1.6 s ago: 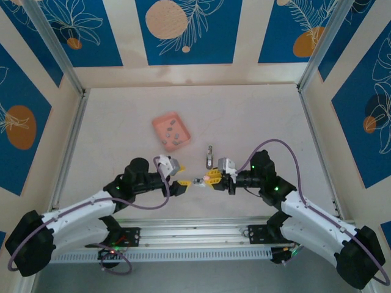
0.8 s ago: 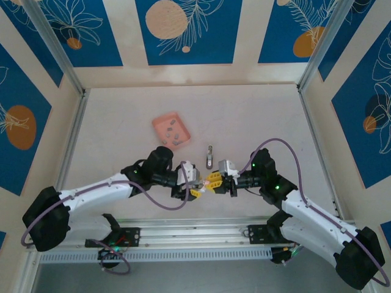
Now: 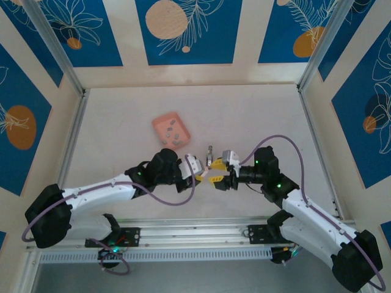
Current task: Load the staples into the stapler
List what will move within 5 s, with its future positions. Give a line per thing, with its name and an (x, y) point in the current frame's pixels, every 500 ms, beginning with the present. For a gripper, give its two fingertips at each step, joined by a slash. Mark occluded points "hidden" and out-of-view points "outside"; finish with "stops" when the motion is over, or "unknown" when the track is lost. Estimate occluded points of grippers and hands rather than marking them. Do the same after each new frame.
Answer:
pink stapler: (202, 175) hidden hidden hidden hidden hidden hidden (214, 158) hidden (225, 157) (226, 157)
robot's left gripper: (200, 172)/(201, 177) (189, 166)/(193, 168) (186, 164)/(191, 164) (186, 165)/(190, 165) (186, 166)/(190, 166) (190, 162)/(194, 162) (198, 155)/(202, 155) (213, 155)/(218, 155) (222, 154)/(227, 155) (225, 156)/(229, 157) (225, 156)/(229, 156)
robot's right gripper: (208, 178)/(210, 166) (224, 153)/(234, 151) (229, 150)/(238, 151) (229, 151)/(238, 152) (229, 151)/(239, 152) (229, 151)/(239, 152) (232, 151)/(242, 153) (246, 148)/(254, 153) (253, 147)/(260, 153) stops

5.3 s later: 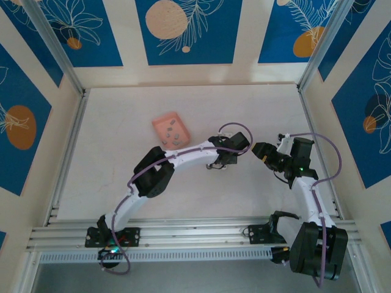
robot's left gripper: (223, 156)/(227, 156) (218, 157)/(226, 157) (213, 152)/(227, 151) (197, 150)/(212, 149) (179, 141)/(191, 138) (171, 135)/(181, 133) (172, 132)/(181, 131) (173, 139)/(179, 139) (172, 143)/(179, 143) (176, 140)/(183, 140) (179, 145)/(186, 144)
robot's right gripper: (252, 147)/(258, 153) (252, 148)/(258, 154) (253, 148)/(259, 154) (234, 154)/(242, 158) (218, 150)/(228, 155) (213, 149)/(223, 154) (221, 148)/(232, 153) (229, 150)/(240, 155) (234, 146)/(244, 152) stops

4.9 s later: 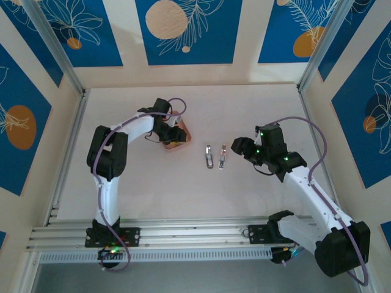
pink tray: (172, 131) (175, 134) (176, 138) (177, 141) (178, 143) (178, 144) (178, 144) (177, 146) (177, 153) (176, 163) (175, 165)
robot's left gripper: (179, 143)/(186, 142) (179, 149)/(186, 147) (180, 159)/(186, 158) (180, 173)/(187, 173) (172, 161)/(182, 161) (173, 148)/(185, 153) (178, 156)/(187, 166) (175, 161)/(185, 171) (174, 173)/(183, 183) (174, 185)/(182, 196) (168, 169)/(181, 177)
robot's right gripper: (234, 145)/(244, 151) (234, 145)/(243, 151) (232, 146)/(241, 151) (226, 149)/(236, 154) (214, 152)/(225, 155) (209, 150)/(220, 152) (220, 153)/(231, 156) (221, 153)/(232, 155) (221, 153)/(232, 155) (217, 156)/(228, 158) (205, 161)/(217, 161)

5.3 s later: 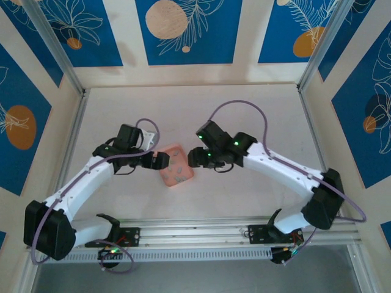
robot's left gripper: (151, 158)/(167, 161) (137, 162)/(153, 155) (144, 167)/(157, 163) (148, 170)/(158, 166) (151, 170)/(159, 166) (151, 170)/(159, 166) (152, 171)/(161, 167) (145, 164)/(158, 160) (140, 158)/(155, 155) (142, 156)/(159, 154) (148, 149)/(164, 149)
robot's right gripper: (192, 161)/(205, 161) (176, 161)/(186, 162) (175, 166)/(184, 167) (176, 166)/(184, 167) (177, 166)/(184, 167) (178, 167)/(184, 168) (180, 167)/(183, 167) (180, 155)/(182, 155) (202, 159)/(205, 159) (217, 156)/(219, 157) (220, 154)/(222, 154)

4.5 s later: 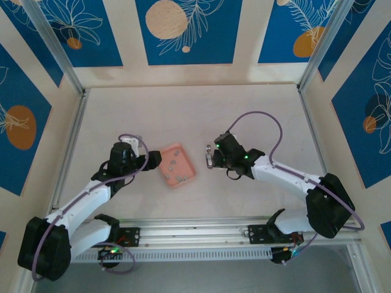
robot's left gripper: (143, 156)/(159, 154) (148, 148)/(164, 148) stops
robot's right gripper: (218, 156)/(220, 156) (220, 154)/(222, 154) (218, 160)/(220, 160) (210, 156)/(212, 155) (209, 158)/(211, 157) (209, 158)/(211, 158) (209, 159)/(211, 159) (208, 157)/(211, 156) stops

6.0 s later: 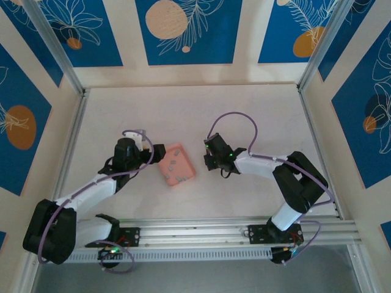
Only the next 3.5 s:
robot's left gripper: (146, 147)/(163, 146) (146, 147)/(163, 146) (146, 147)/(163, 146) (146, 147)/(163, 146) (146, 147)/(163, 146) (146, 147)/(163, 146) (152, 148)/(168, 148) (158, 148)/(174, 152)

